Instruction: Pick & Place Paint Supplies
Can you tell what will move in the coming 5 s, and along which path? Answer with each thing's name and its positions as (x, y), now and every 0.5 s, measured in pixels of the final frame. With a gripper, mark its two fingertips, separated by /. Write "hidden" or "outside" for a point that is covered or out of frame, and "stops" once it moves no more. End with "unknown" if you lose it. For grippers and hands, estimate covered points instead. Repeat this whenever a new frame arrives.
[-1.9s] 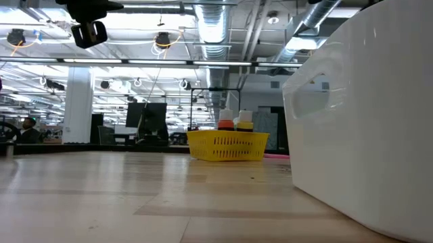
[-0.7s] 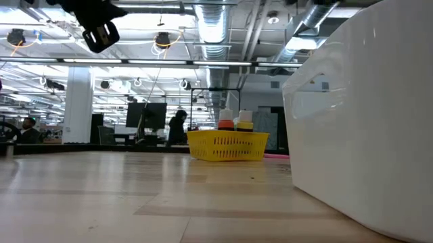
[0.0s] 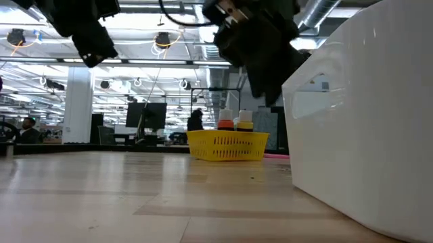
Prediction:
teal-handled scissors: (310, 167) (310, 167) (310, 167) (310, 167) (310, 167) (310, 167) (310, 167) (311, 164) (311, 152) (304, 101) hidden
robot's right gripper: (256, 107)/(267, 113) (272, 152)/(282, 153) (277, 153)/(285, 152) (283, 165)/(290, 163) (271, 164)/(281, 163) (286, 180)/(295, 177) (298, 186)/(300, 186) (298, 178)/(299, 178) (294, 168)/(294, 168) (272, 115)/(272, 115) (308, 62)/(308, 62)

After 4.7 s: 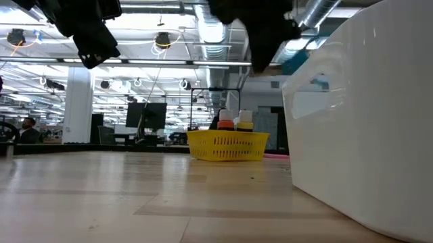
robot's left gripper: (119, 55)/(116, 47) (114, 51)/(112, 41) (115, 47)/(113, 37) (116, 47)/(114, 37) (120, 42)/(118, 32) (121, 40)/(120, 29) (123, 40)/(122, 30) (129, 45)/(128, 36) (137, 44)/(136, 36) (158, 31)/(159, 23) (160, 32)/(162, 24)
robot's right gripper: (259, 85)/(259, 85) (345, 46)/(345, 46) (356, 89)/(356, 89) (384, 143)/(384, 143) (385, 149)/(385, 149) (405, 134)/(387, 134) (313, 19)/(315, 28) (268, 34)/(275, 38) (262, 66)/(268, 69) (273, 109)/(277, 110) (279, 128)/(283, 128)

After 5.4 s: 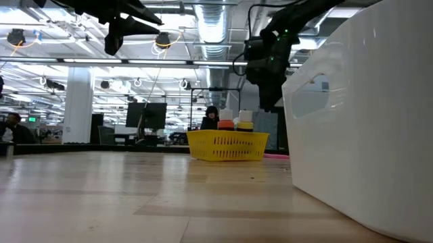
pink-handled scissors: (277, 156) (277, 156) (277, 156) (277, 156) (277, 156) (278, 157) (279, 143) (281, 129) (278, 99) (286, 61) (320, 43)
robot's right gripper: (261, 113)/(265, 115) (259, 133)/(265, 135) (268, 140)/(274, 140) (268, 151)/(275, 151) (268, 160)/(274, 160) (268, 164)/(275, 164) (271, 168)/(272, 168) (270, 142)/(270, 142) (268, 105)/(268, 105) (282, 65)/(282, 65) (357, 30)/(357, 30)

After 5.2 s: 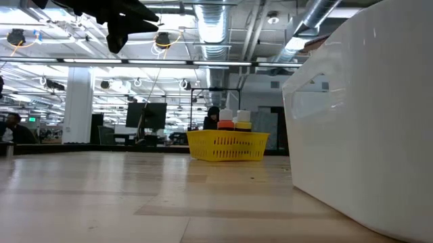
robot's right gripper: (416, 6)/(416, 6) outside outside outside outside outside (424, 32)/(423, 38) outside outside/(345, 1) outside outside

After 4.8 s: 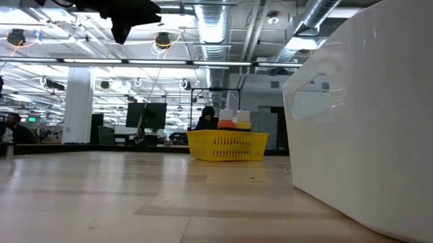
robot's left gripper: (161, 18)/(161, 11) (146, 48)/(144, 44) (133, 39)/(132, 38) (119, 14)/(119, 13) (107, 14)/(106, 14) (95, 44)/(95, 44) (102, 46)/(102, 46) (111, 55)/(111, 55) (116, 72)/(116, 71) (116, 84)/(116, 84) (116, 85)/(116, 85)
robot's right gripper: outside outside outside outside outside outside outside outside outside outside (306, 29)/(303, 33)

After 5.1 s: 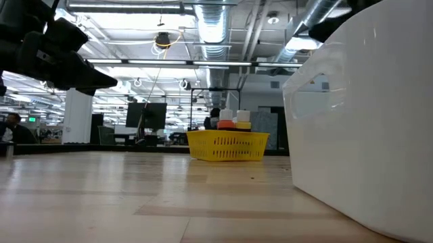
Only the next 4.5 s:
robot's right gripper: (309, 35)/(307, 38) (326, 75)/(324, 77) (337, 72)/(334, 75) (342, 60)/(339, 62) stops

